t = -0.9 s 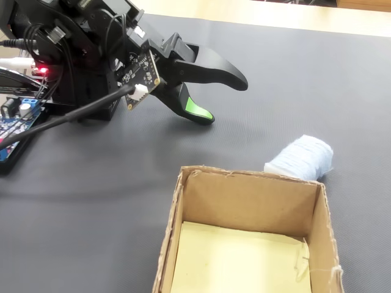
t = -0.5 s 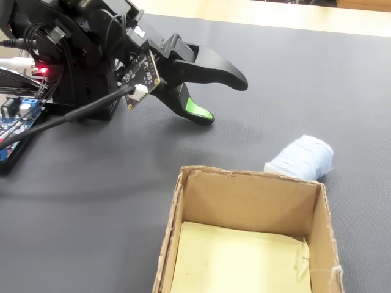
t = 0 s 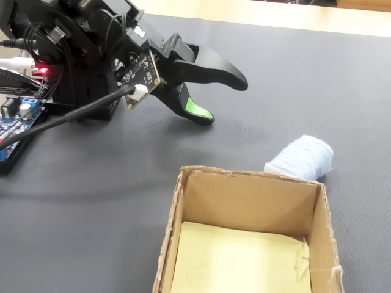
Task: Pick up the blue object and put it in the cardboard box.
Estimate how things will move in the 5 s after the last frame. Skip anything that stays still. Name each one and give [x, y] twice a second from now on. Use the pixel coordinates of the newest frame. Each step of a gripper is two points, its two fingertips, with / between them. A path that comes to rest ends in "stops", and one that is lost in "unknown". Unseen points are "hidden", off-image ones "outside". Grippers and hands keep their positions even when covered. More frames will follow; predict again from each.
light blue yarn-wrapped block: [299, 162] [299, 162] [299, 162] [299, 162] [299, 162] [299, 162] [299, 162] [299, 162] [298, 164] [306, 155] [316, 136]
black gripper with green pad: [212, 120]/[246, 87] [212, 120]/[246, 87] [212, 120]/[246, 87] [212, 120]/[246, 87] [212, 120]/[246, 87] [219, 115]/[251, 82] [247, 108]/[283, 81] [268, 110]/[311, 93] [275, 148]/[322, 149] [285, 151]/[334, 157] [292, 131]/[341, 131]

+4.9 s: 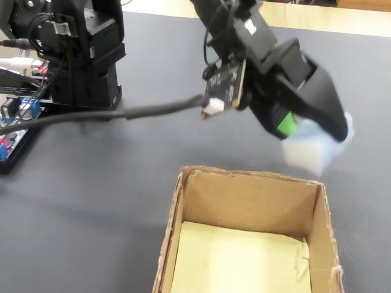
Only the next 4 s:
light blue yarn-wrapped block: [317, 142] [310, 116] [255, 181] [255, 249] [255, 289] stops
black gripper with green pad: [293, 136]/[343, 137] [286, 110]/[334, 108] [235, 171]/[269, 178] [269, 137]/[305, 110] [283, 100]/[314, 52] [249, 93]/[276, 49] [220, 107]/[250, 72] [213, 114]/[246, 81] [213, 114]/[246, 81]

